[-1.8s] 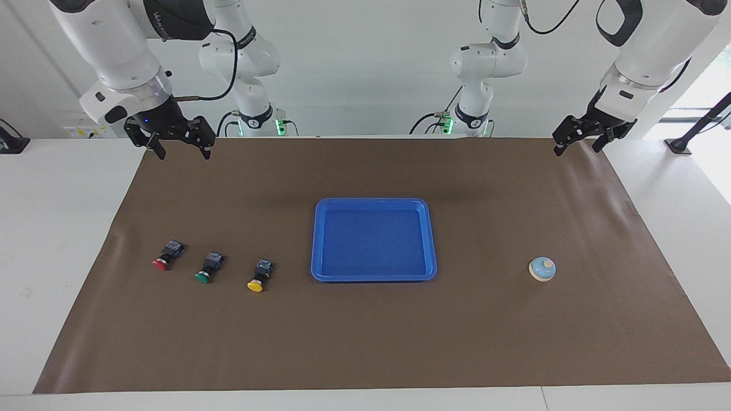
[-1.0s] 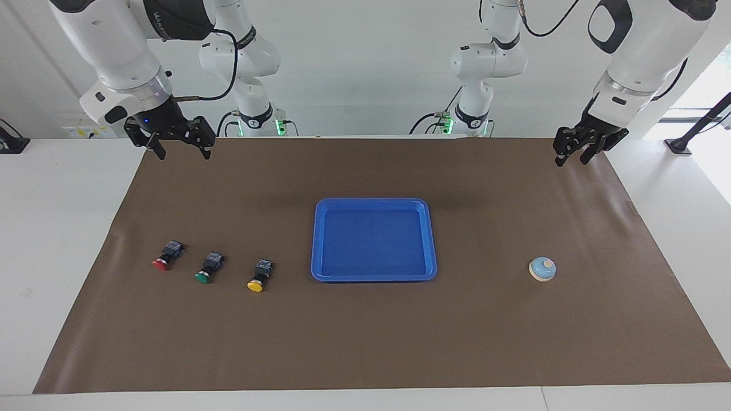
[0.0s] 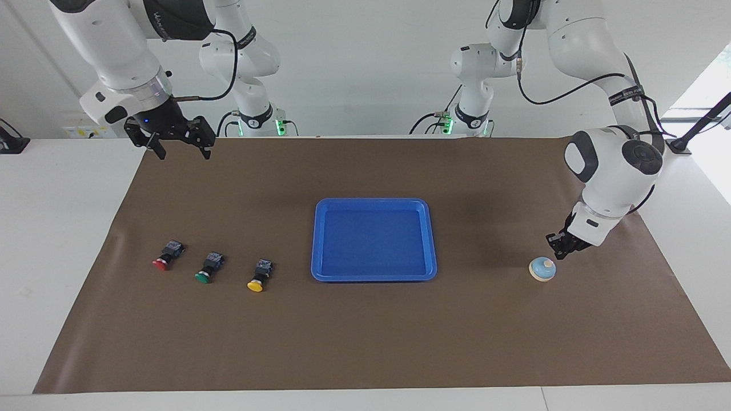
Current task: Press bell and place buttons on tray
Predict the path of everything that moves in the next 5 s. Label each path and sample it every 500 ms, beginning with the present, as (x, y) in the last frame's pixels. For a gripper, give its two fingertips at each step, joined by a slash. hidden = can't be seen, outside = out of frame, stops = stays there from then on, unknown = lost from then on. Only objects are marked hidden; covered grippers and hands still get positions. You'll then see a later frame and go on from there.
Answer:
robot's left gripper: (562, 256)/(562, 256) (560, 263)/(560, 263) (554, 267)/(554, 267) (563, 243)/(574, 242) (567, 174)/(603, 170) (560, 150)/(596, 147) stops

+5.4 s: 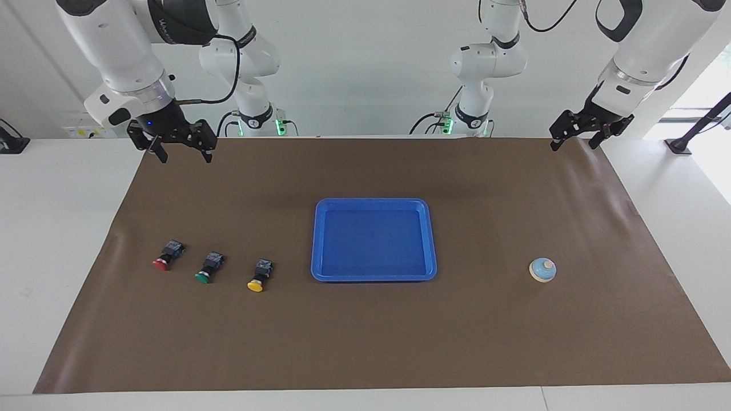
yellow push button: (260, 275) (260, 275) (260, 275) (260, 275) (260, 275) (261, 275) (262, 275) (274, 263) (298, 247) (327, 245) (339, 245)
robot's right gripper: (166, 159)/(207, 159) (171, 169)/(211, 169) (187, 209)/(224, 210) (224, 245)/(258, 247) (242, 271)/(274, 272) (245, 280)/(275, 281) (257, 282)/(269, 283) (253, 272)/(265, 272) (309, 247)/(321, 249) (333, 251)/(343, 253) (333, 250)/(343, 252)

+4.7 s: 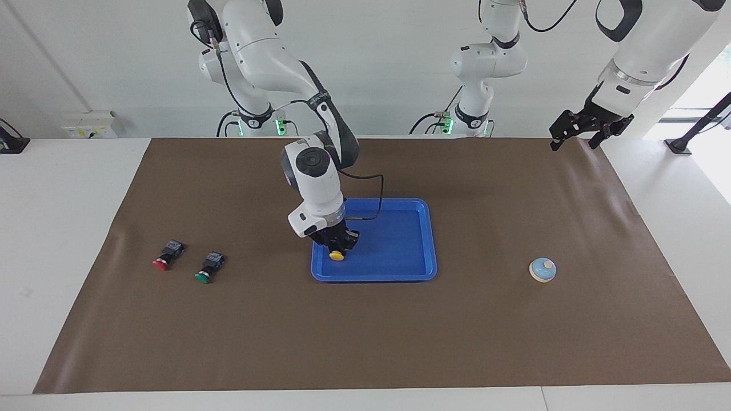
green push button: (209, 267) (209, 267) (209, 267) (209, 267) (209, 267) (207, 267) (209, 267) (226, 262) (299, 246) (357, 233) (371, 233)
robot's right gripper: (333, 252)/(343, 253) (331, 248)/(348, 251) (282, 223)/(314, 233) (200, 234)/(231, 245) (196, 248)/(224, 257) (195, 262)/(222, 270) (206, 267)/(219, 270) (221, 263)/(235, 266) (300, 244)/(316, 246) (358, 229)/(373, 231) (361, 238)/(375, 239)

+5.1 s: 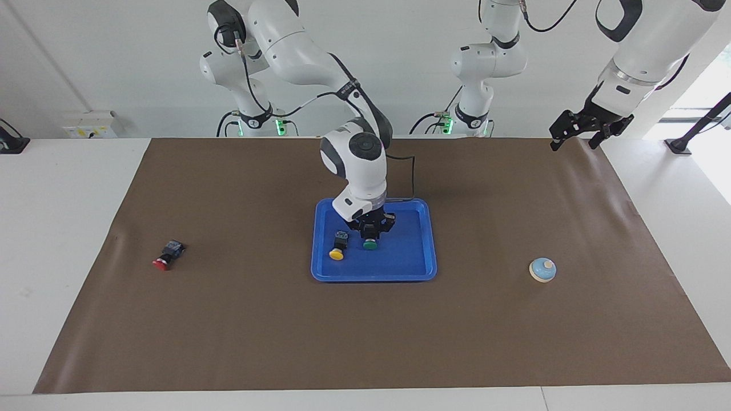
red push button: (168, 255) (168, 255) (168, 255) (168, 255) (168, 255) (168, 255) (168, 255) (171, 255) (188, 255) (259, 243) (330, 229)
robot's right gripper: (363, 237)/(376, 238) (361, 232)/(382, 234) (335, 226)/(367, 233) (229, 237)/(261, 248) (160, 244)/(191, 255) (150, 246)/(178, 257) (156, 249)/(182, 260) (166, 253)/(178, 258) (182, 252)/(195, 256) (255, 239)/(270, 244) (352, 218)/(368, 221)

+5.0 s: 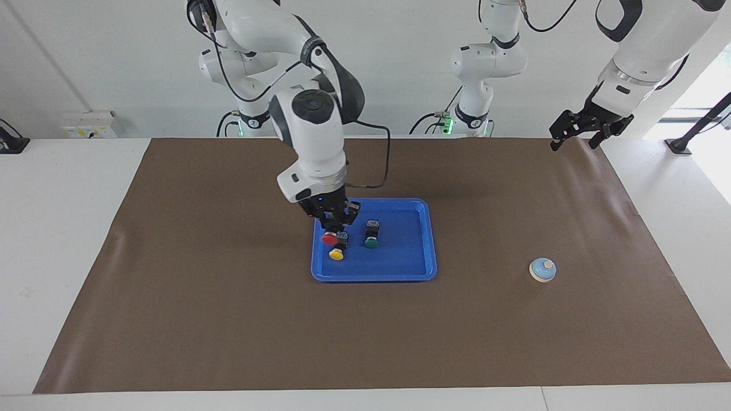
red push button: (332, 228) (398, 222) (404, 225) stops
robot's right gripper: (354, 218)/(369, 220) (392, 221)/(406, 223) (396, 226)/(410, 228) (392, 228)/(410, 230) (376, 222)/(407, 229) (300, 231)/(334, 242) (230, 230)/(267, 235) (173, 205)/(213, 207) (159, 157)/(199, 158) (155, 154)/(195, 156) (153, 155)/(194, 155)

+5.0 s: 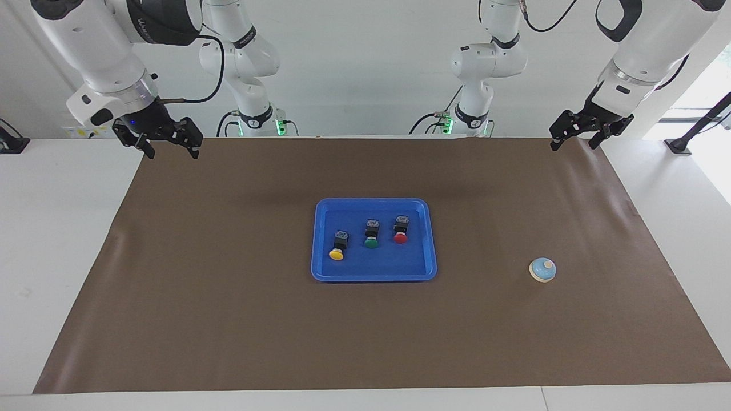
robot's left gripper: (557, 147)/(592, 144) (557, 147)/(592, 144) (557, 147)/(592, 144) (557, 153)/(593, 150) (567, 198)/(570, 198) (564, 243)/(564, 243) (558, 264)/(558, 264) (557, 268)/(557, 268) (564, 258)/(565, 258) (579, 186)/(607, 182) (565, 153)/(601, 149)

